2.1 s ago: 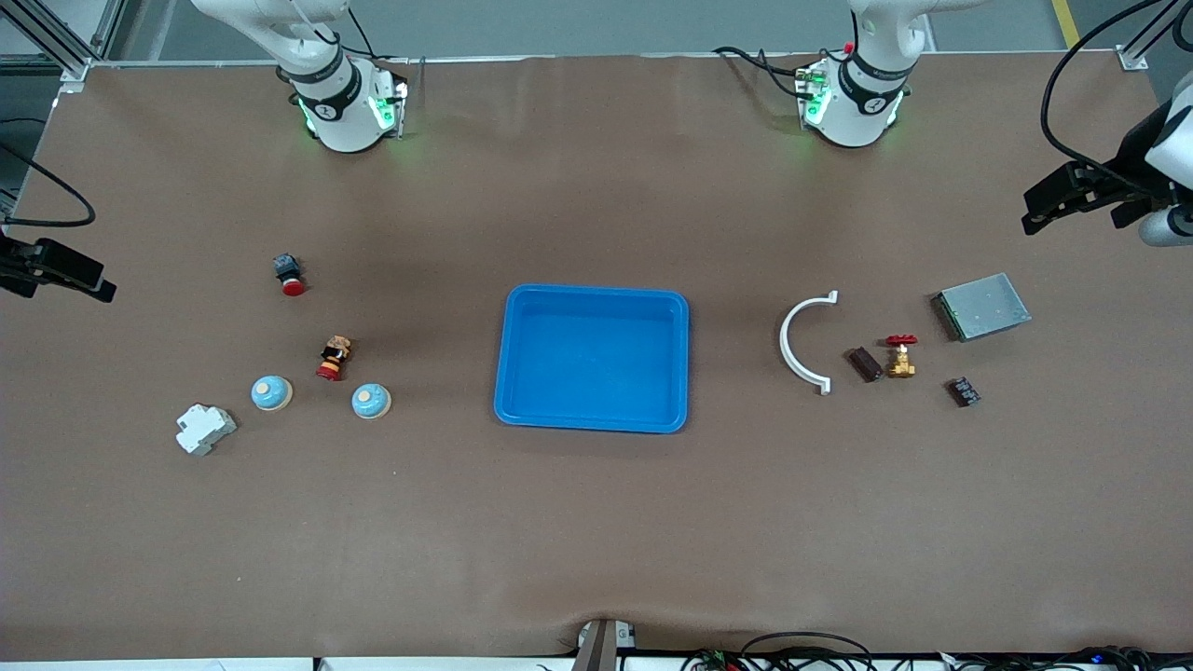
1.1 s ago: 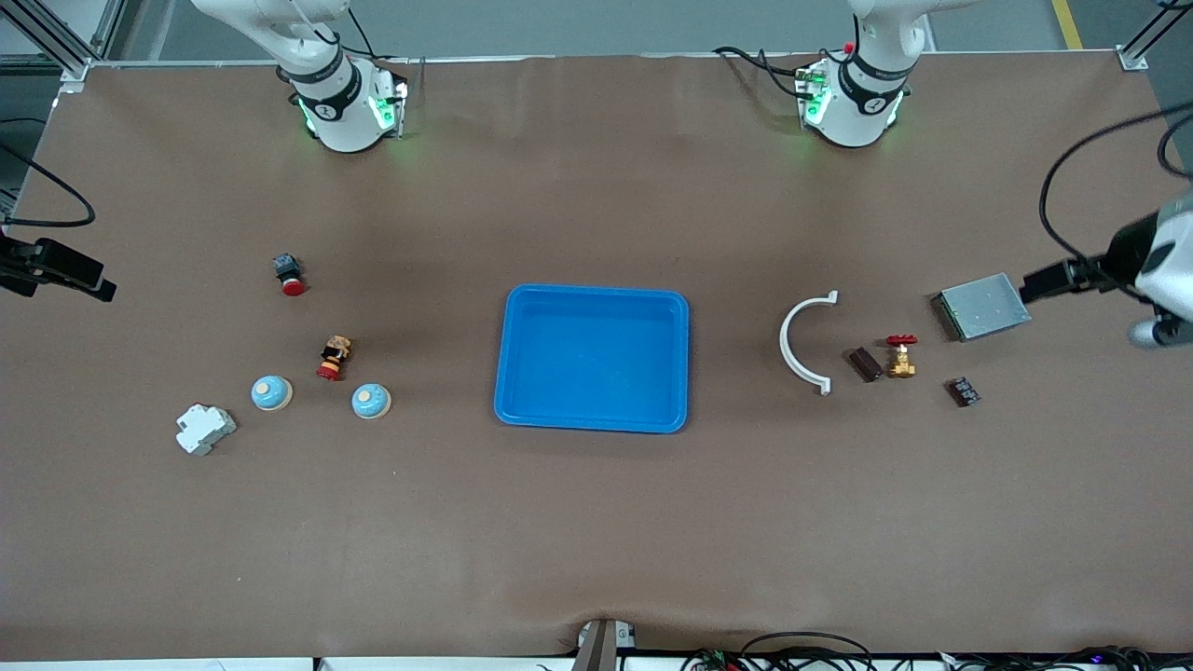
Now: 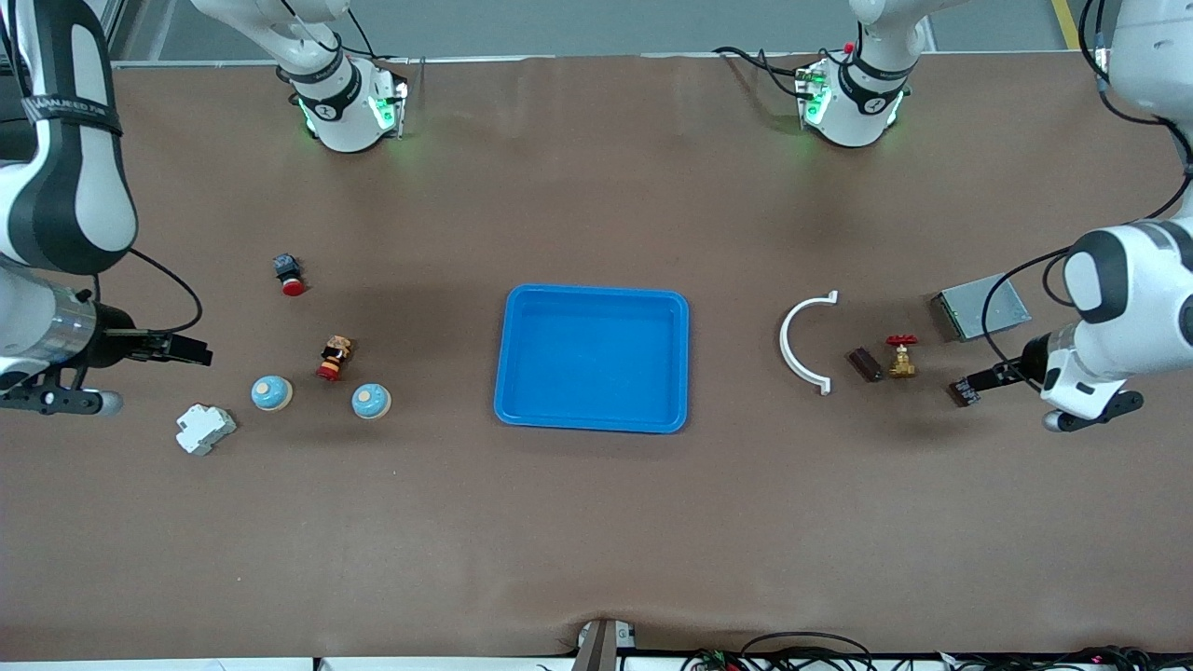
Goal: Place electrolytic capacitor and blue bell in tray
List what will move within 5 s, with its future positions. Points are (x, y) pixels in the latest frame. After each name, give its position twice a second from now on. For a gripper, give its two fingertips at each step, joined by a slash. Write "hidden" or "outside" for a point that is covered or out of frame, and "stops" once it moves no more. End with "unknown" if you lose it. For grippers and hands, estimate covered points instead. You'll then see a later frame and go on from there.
black electrolytic capacitor: (964, 391) (964, 391) (964, 391) (964, 391) (964, 391) (964, 392) (965, 393) (925, 391) (843, 384) hidden hidden
robot's left gripper: (973, 383)/(1019, 367) (959, 396)/(994, 380) (967, 395)/(991, 383) (966, 396)/(988, 385) (961, 397)/(983, 385) (959, 395)/(973, 387) (959, 395)/(973, 388) (928, 394)/(943, 385) (845, 386)/(859, 375) (739, 371)/(751, 358) (673, 354)/(685, 341)
robot's right gripper: (149, 355)/(207, 359) (194, 366)/(247, 369) (207, 377)/(259, 380) (226, 383)/(275, 384) (230, 384)/(279, 384) (236, 389)/(283, 388) (235, 390)/(282, 389) (239, 390)/(286, 389) (242, 391)/(288, 390) (251, 390)/(286, 390) (257, 388)/(289, 386)

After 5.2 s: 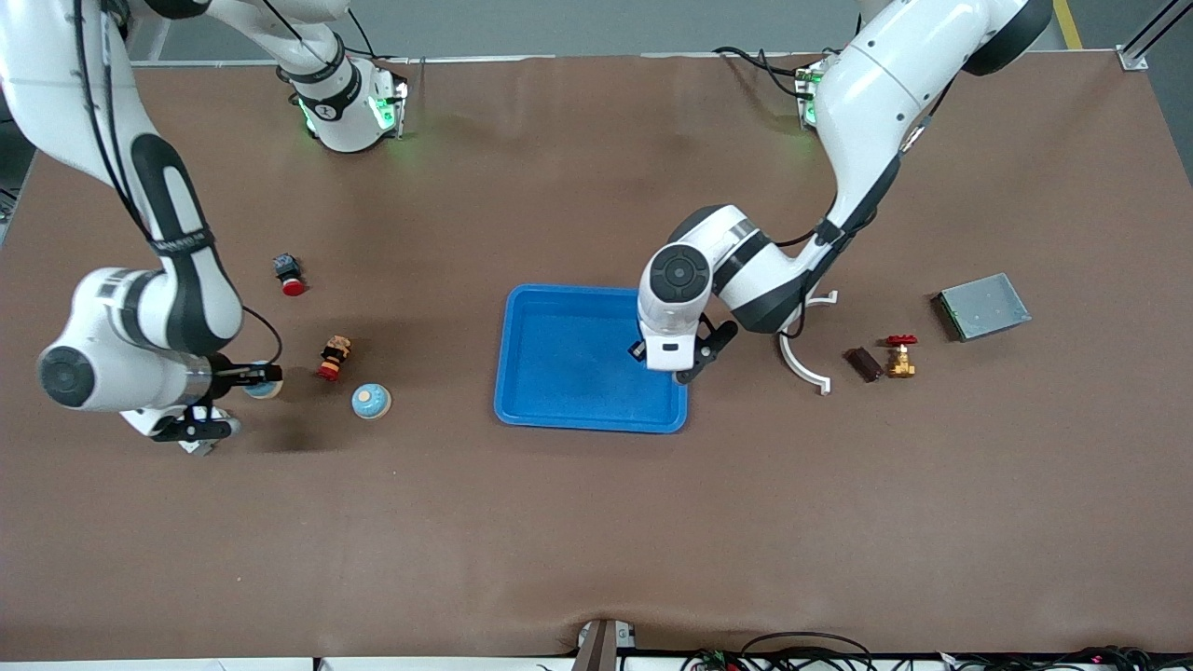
blue bell: (263, 382) (323, 374) (383, 365) (441, 357) (490, 351) (540, 344) (556, 339) stops
dark brown electrolytic capacitor: (865, 363) (865, 363) (865, 363) (865, 363) (865, 363) (865, 363) (865, 363) (864, 372) (850, 381) (791, 383) (736, 386)
robot's left gripper: (650, 345)/(662, 333) (645, 346)/(660, 331) (644, 372)/(677, 337) (777, 394)/(814, 352) (865, 389)/(900, 349) (868, 388)/(896, 356) (860, 379)/(875, 361) (863, 380)/(874, 368) (862, 393)/(872, 380) (799, 395)/(808, 380) (720, 390)/(728, 376)
robot's right gripper: (244, 376)/(277, 374) (267, 360)/(304, 362) (344, 354)/(380, 361) (434, 345)/(468, 355) (486, 340)/(519, 349) (538, 332)/(568, 340) (544, 329)/(574, 336) (545, 328)/(575, 335) (527, 323)/(572, 334) (413, 355)/(464, 357) (333, 388)/(387, 385)

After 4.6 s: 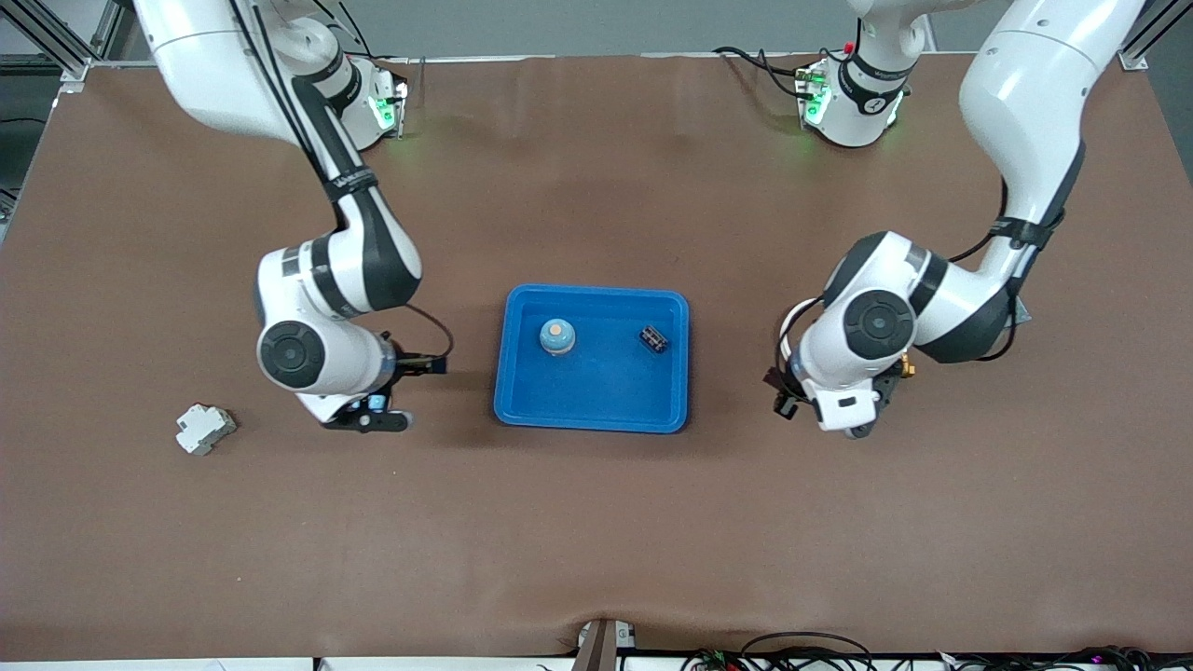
dark brown electrolytic capacitor: (779, 384) (725, 386) (671, 389) (656, 390) stops
robot's left gripper: (783, 395)/(791, 380) (706, 391)/(715, 376) (661, 392)/(671, 379) (652, 395)/(662, 382) (648, 410)/(669, 386) (721, 434)/(761, 398) (870, 429)/(927, 403) (978, 412)/(1042, 391) (1050, 350)/(1125, 333) (1098, 304)/(1173, 287) (1053, 245)/(1128, 231)
robot's right gripper: (383, 365)/(435, 366) (329, 397)/(383, 393) (325, 413)/(378, 407) (333, 411)/(384, 405) (337, 403)/(386, 396) (338, 403)/(387, 396) (345, 404)/(393, 397) (350, 406)/(398, 399) (353, 407)/(392, 401) (353, 404)/(388, 397) (378, 393)/(414, 390)

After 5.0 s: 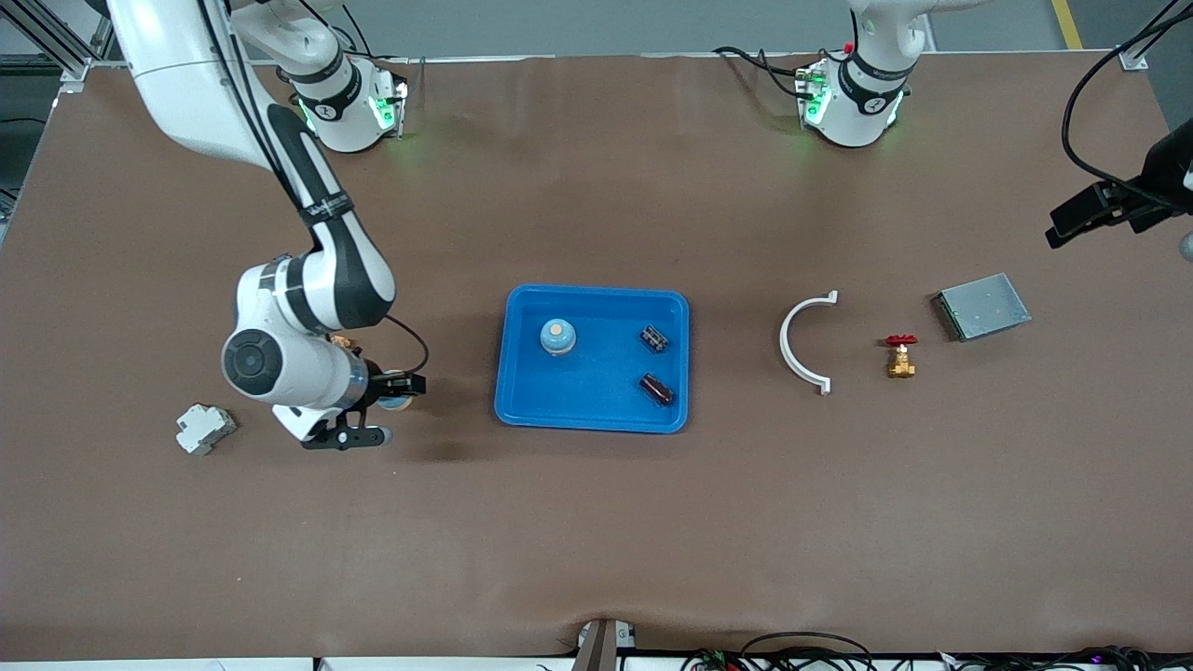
blue bell: (393, 391) (467, 381) (515, 377) (536, 377) (545, 375) stops
robot's left gripper: (1052, 242)/(1128, 228) (1044, 224)/(1119, 211) (1052, 223)/(1126, 210) (1045, 207)/(1120, 195) (1033, 210)/(1108, 200) (1009, 227)/(1084, 219) (1002, 226)/(1078, 221) (996, 226)/(1071, 222) stops
robot's right gripper: (381, 392)/(417, 390) (458, 374)/(495, 377) (503, 377)/(539, 379) (516, 375)/(551, 377) (528, 375)/(562, 376) (532, 375)/(566, 375) (528, 377)/(575, 377) (503, 345)/(557, 346) (411, 260)/(473, 259) (314, 245)/(375, 245) (163, 266)/(221, 274)

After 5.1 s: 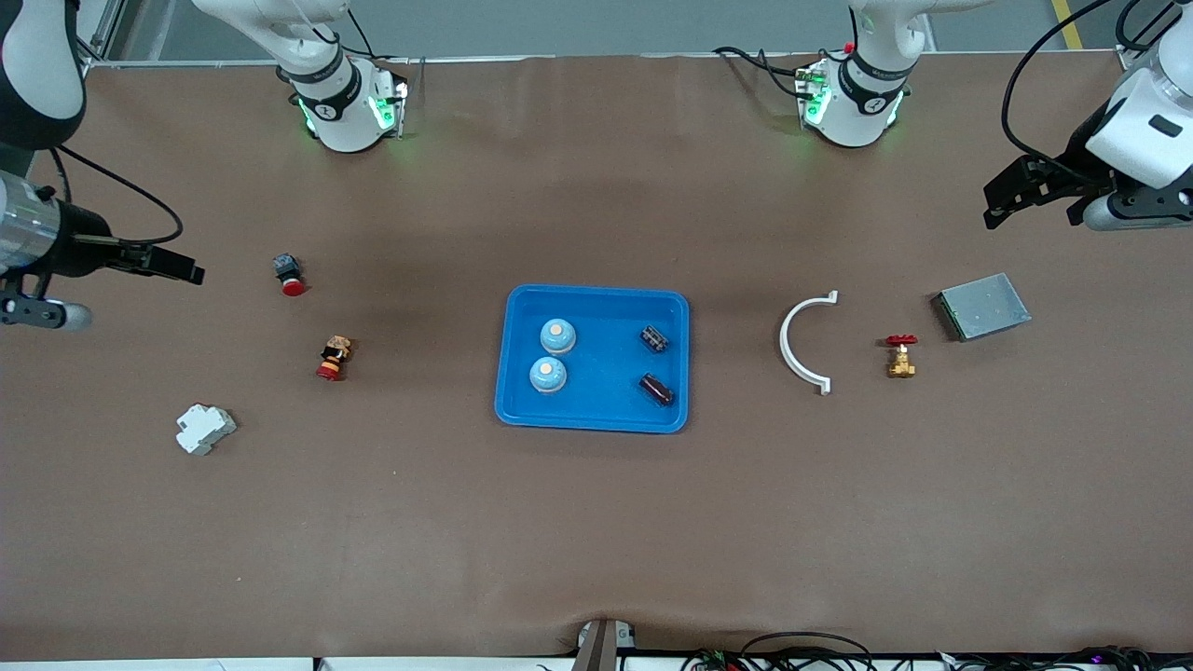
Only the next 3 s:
robot's right gripper: (143, 267)/(202, 277) (81, 270)/(149, 274) (63, 259)/(131, 264) (60, 256)/(129, 261) stops

